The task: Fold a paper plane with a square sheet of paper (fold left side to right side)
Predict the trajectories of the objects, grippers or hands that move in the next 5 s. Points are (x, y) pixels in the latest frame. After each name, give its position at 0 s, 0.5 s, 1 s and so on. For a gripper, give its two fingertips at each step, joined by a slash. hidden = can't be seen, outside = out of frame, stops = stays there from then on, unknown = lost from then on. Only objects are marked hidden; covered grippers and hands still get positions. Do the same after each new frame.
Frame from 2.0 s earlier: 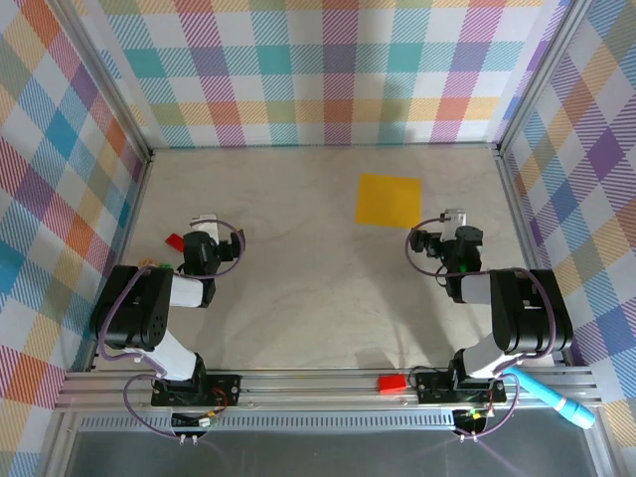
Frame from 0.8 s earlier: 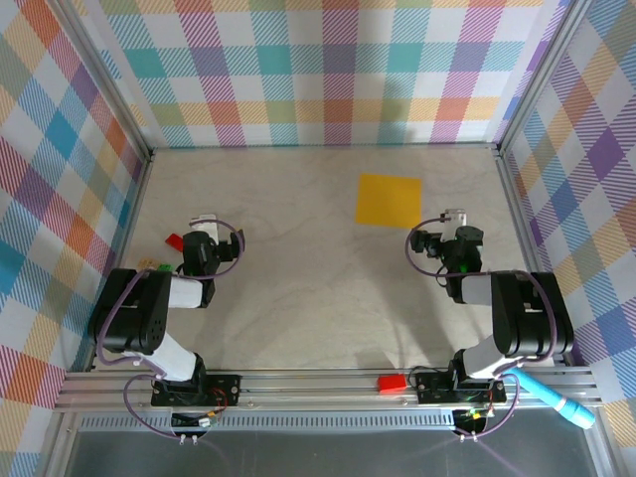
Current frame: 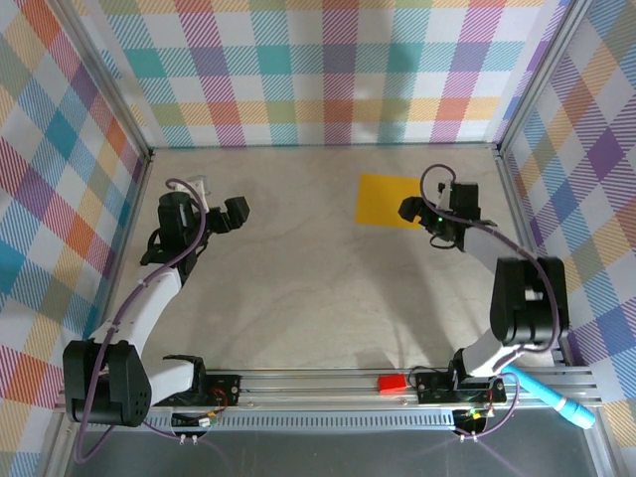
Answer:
yellow paper sheet: (389, 201) (389, 201) (379, 215) (362, 241) (353, 255) (352, 258) (351, 259) (352, 259) (350, 257) (352, 247) (356, 235)
robot's left gripper: (211, 205)/(242, 201) (226, 219)/(254, 214) (240, 225)/(264, 220) (239, 225)/(264, 220) (239, 224)/(265, 219) (273, 227)/(295, 227) (317, 268)/(330, 266) (322, 274)/(332, 272) (322, 274)/(331, 272) (321, 273)/(332, 271) (288, 235)/(305, 232)
robot's right gripper: (403, 211)/(429, 222) (376, 196)/(401, 206) (368, 198)/(393, 207) (346, 233)/(373, 241) (331, 253)/(358, 262) (353, 239)/(384, 241) (357, 235)/(388, 235) (354, 234)/(384, 233) (347, 243)/(375, 241) (350, 253)/(361, 253) (354, 238)/(361, 239)

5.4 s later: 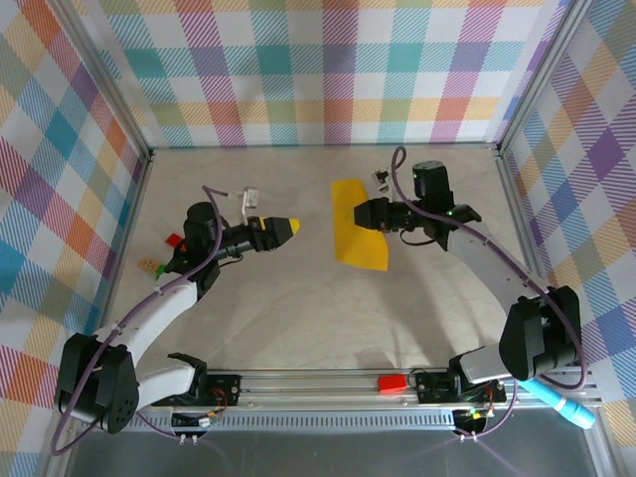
yellow paper sheet: (359, 225) (338, 225) (329, 226) (332, 239) (332, 266) (329, 271) (335, 271) (339, 271) stops
robot's left gripper: (285, 221)/(298, 223) (300, 224)/(307, 227) (307, 224)/(309, 225) (309, 232)/(309, 232) (308, 268)/(308, 268) (305, 272)/(306, 271) (307, 263)/(315, 260) (329, 262)/(341, 258) (339, 271)/(346, 268) stops
robot's right gripper: (347, 219)/(351, 219) (328, 219)/(330, 218) (330, 218)/(332, 217) (344, 220)/(353, 221) (354, 247)/(370, 253) (356, 265)/(362, 268) (358, 273)/(360, 274) (358, 273)/(360, 275) (357, 273)/(360, 275) (358, 271)/(361, 272) (359, 253)/(365, 256)

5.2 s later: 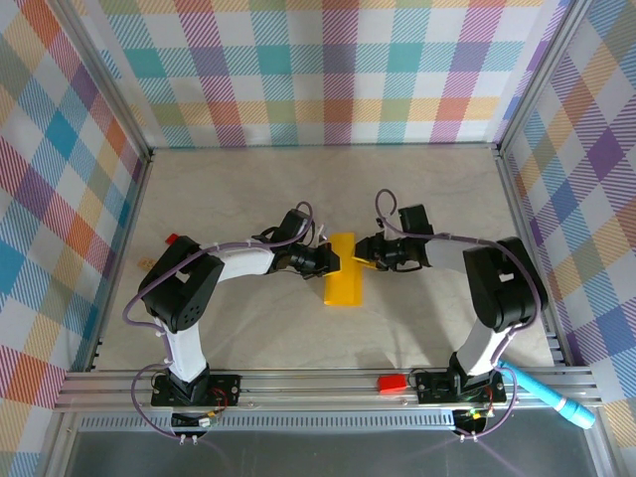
robot's left gripper: (342, 269)/(342, 269) (341, 269)/(341, 269) (324, 266)/(339, 264) (329, 271)/(342, 270) stops
robot's right gripper: (352, 257)/(358, 261) (350, 263)/(351, 264) (355, 271)/(356, 272) (356, 271)/(357, 272) (361, 260)/(370, 264) (370, 256)/(381, 260) (370, 256)/(381, 260) (370, 256)/(381, 260) (369, 260)/(378, 264) stops

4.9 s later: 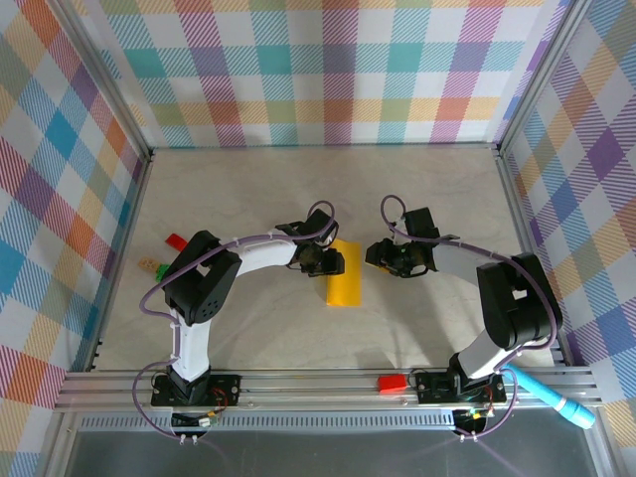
robot's left gripper: (327, 273)/(339, 272) (327, 273)/(339, 272) (327, 272)/(339, 272) (320, 255)/(332, 255) (342, 263)/(342, 263) (335, 275)/(335, 275) (325, 276)/(326, 276) (323, 271)/(323, 271) (335, 277)/(335, 277) stops
robot's right gripper: (366, 262)/(376, 265) (358, 271)/(360, 272) (354, 273)/(355, 274) (355, 274)/(355, 274) (355, 274)/(356, 274) (356, 274)/(356, 274) (356, 275)/(356, 275) (356, 274)/(356, 275) (356, 275)/(356, 275) (355, 273)/(355, 273) (346, 264)/(346, 264)

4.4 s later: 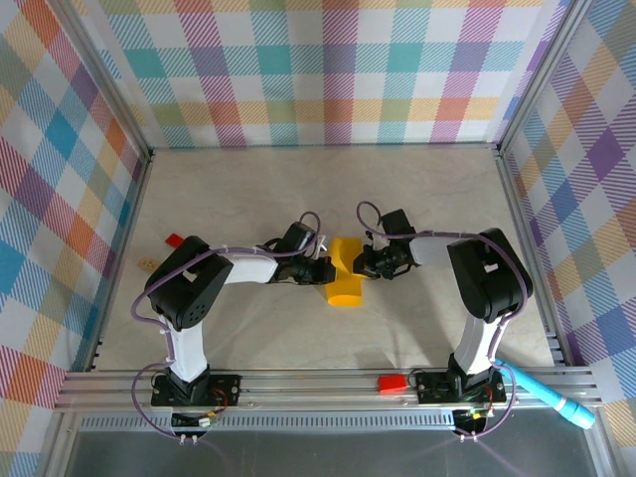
robot's left gripper: (335, 277)/(335, 277) (335, 277)/(336, 277) (336, 277)/(336, 277) (331, 283)/(331, 283) (326, 297)/(326, 297) (326, 288)/(326, 288) (335, 291)/(335, 291) (330, 301)/(330, 301) (328, 296)/(328, 296) (332, 276)/(333, 276) (332, 277)/(332, 277)
robot's right gripper: (355, 274)/(355, 274) (351, 267)/(351, 267) (339, 265)/(340, 266) stops

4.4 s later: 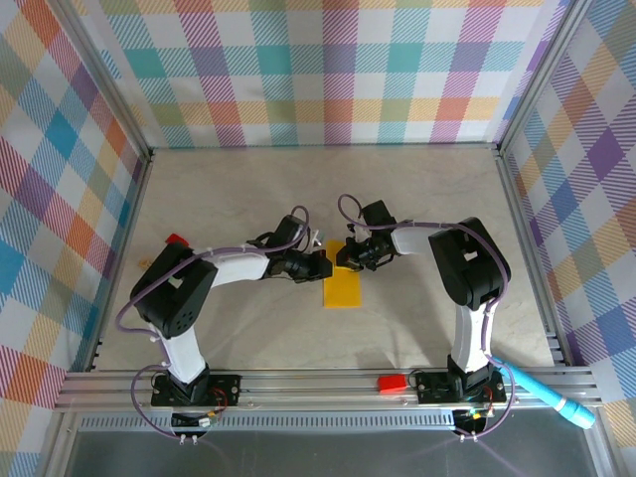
robot's left gripper: (333, 274)/(333, 274) (332, 277)/(332, 277) (333, 277)/(333, 277) (333, 278)/(333, 278) (337, 264)/(337, 264) (334, 270)/(335, 270) (334, 269)/(334, 269) (330, 254)/(330, 254) (329, 241)/(329, 241) (323, 229)/(323, 229) (318, 247)/(318, 247)
robot's right gripper: (338, 267)/(339, 267) (338, 266)/(338, 266) (345, 266)/(345, 267) (339, 290)/(340, 290) stops

